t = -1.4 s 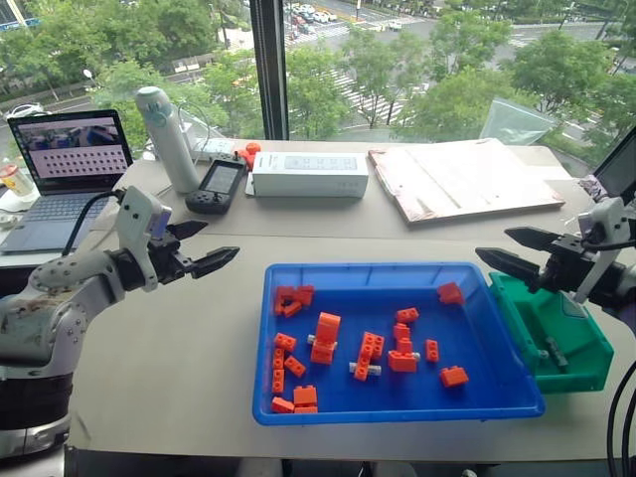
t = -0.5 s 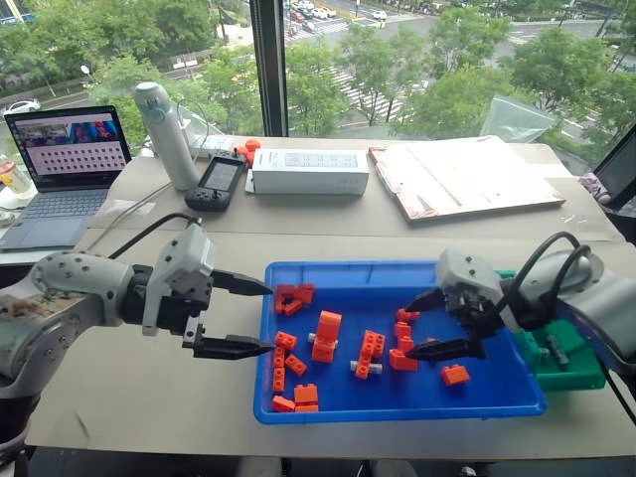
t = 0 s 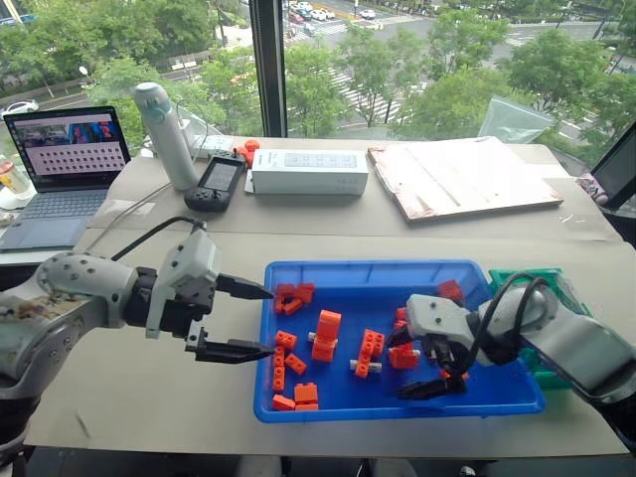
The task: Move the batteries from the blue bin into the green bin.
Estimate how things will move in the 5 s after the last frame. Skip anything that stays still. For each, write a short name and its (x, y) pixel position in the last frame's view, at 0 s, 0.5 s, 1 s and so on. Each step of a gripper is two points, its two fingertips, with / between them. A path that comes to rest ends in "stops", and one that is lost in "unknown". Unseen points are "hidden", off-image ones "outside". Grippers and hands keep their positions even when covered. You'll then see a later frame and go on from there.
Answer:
grey battery: (405, 353) (404, 352) (403, 351) (399, 350) (389, 320) (389, 315) (383, 303) (374, 291) (377, 302) (380, 312) (384, 323)
orange stepped block: (403, 355) (410, 354) (416, 353) (419, 353) (400, 321) (397, 318) hidden hidden hidden hidden hidden
small orange brick: (407, 314) (406, 313) (404, 313) (400, 313) (385, 301) (384, 298) (381, 291) (369, 280) stops
small orange block: (401, 329) (403, 328) (405, 328) (404, 327) (400, 306) (397, 302) hidden hidden hidden hidden hidden
narrow orange brick: (432, 349) hidden hidden hidden (429, 336) hidden (429, 336) (428, 329) stops
right gripper: (387, 344)/(396, 394) (394, 349)/(404, 395) (401, 354)/(412, 397) (405, 363)/(414, 401) (401, 332)/(404, 368) (379, 319)/(383, 353) (390, 308)/(385, 339) (382, 290)/(379, 312) (381, 300)/(378, 317) (379, 309)/(377, 321) (380, 319)/(377, 327)

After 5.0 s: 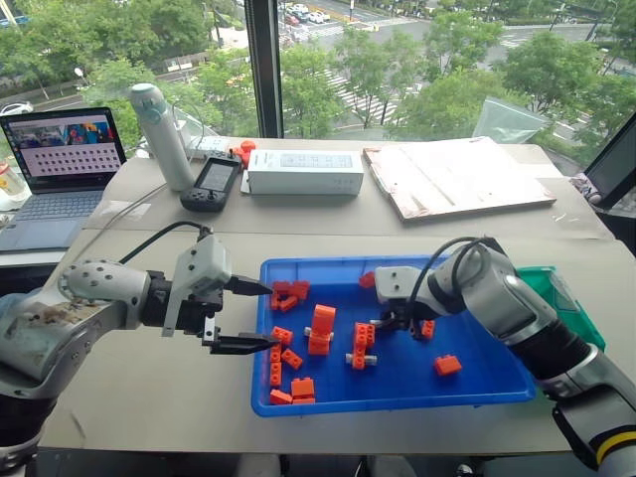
long orange block: (363, 344) (361, 345) (359, 345) (358, 346) (361, 346) (362, 345) (360, 341) (378, 305) stops
left gripper: (274, 291)/(280, 342) (284, 282)/(291, 332) (293, 272)/(301, 321) (295, 270)/(302, 319) (279, 282)/(287, 331) (275, 280)/(284, 328) (275, 276)/(285, 325) (276, 275)/(285, 324) (273, 278)/(280, 329) (281, 277)/(286, 327) (289, 276)/(291, 326)
right gripper: (380, 319)/(377, 327) (431, 294)/(424, 311) (483, 270)/(471, 294) (469, 245)/(461, 279) (392, 298)/(387, 329) (371, 316)/(368, 345) (369, 321)/(363, 342) (392, 281)/(378, 316) (370, 320)/(365, 362) (386, 312)/(381, 335) (401, 303)/(396, 309)

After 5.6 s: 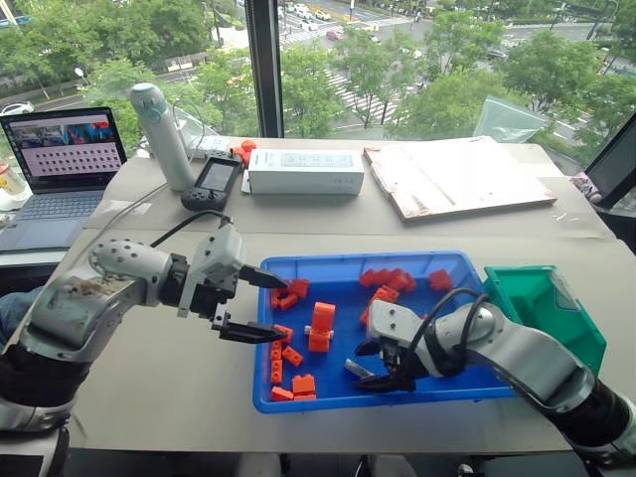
white battery: (360, 371) (366, 352) (505, 271) (519, 318) hidden hidden hidden hidden (520, 318) stops
curved orange block: (322, 317) (322, 317) (324, 317) (318, 316) (322, 317) (321, 317) (320, 322) (320, 321) (324, 316) (332, 311) (341, 305)
left gripper: (288, 285)/(287, 335) (286, 286)/(284, 336) (313, 268)/(312, 324) (308, 263)/(310, 315) (275, 299)/(276, 349) (267, 305)/(268, 357) (267, 295)/(269, 347) (268, 298)/(268, 348) (269, 300)/(271, 350) (272, 297)/(274, 348) (275, 295)/(278, 346)
right gripper: (355, 352)/(355, 385) (360, 346)/(357, 356) (505, 266)/(497, 275) (531, 259)/(512, 288) (344, 282)/(335, 324) (317, 298)/(310, 318) (352, 279)/(347, 285) (328, 283)/(321, 301) (319, 304)/(310, 328) (312, 303)/(302, 333) (305, 302)/(295, 338)

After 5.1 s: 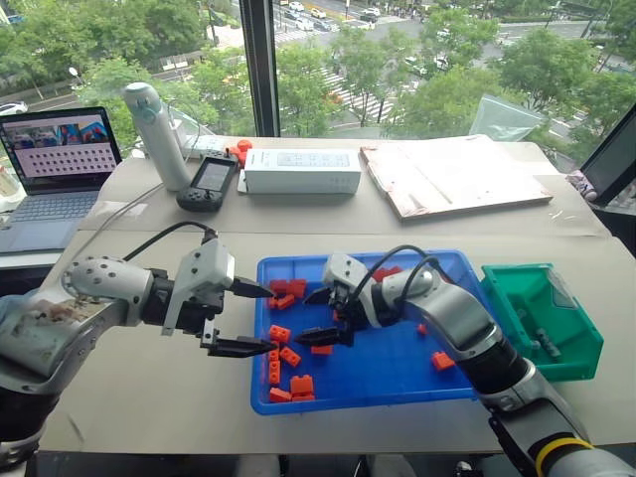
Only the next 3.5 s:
white battery: (318, 333) (318, 323) (320, 329) (321, 334) (368, 301) (462, 279) (536, 321) (535, 358)
square orange brick: (322, 345) hidden (360, 319) hidden hidden (364, 320) (359, 320) (358, 320)
left gripper: (275, 294)/(278, 346) (272, 305)/(271, 357) (270, 302)/(270, 355) (275, 300)/(276, 352) (288, 275)/(292, 325) (309, 241)/(318, 290) (305, 218)/(322, 261) (280, 203)/(303, 241)
right gripper: (303, 302)/(293, 339) (313, 316)/(307, 335) (334, 300)/(330, 306) (329, 312)/(325, 322) (362, 296)/(358, 306) (458, 275)/(452, 282) (531, 267)/(516, 280) (526, 227)/(499, 249)

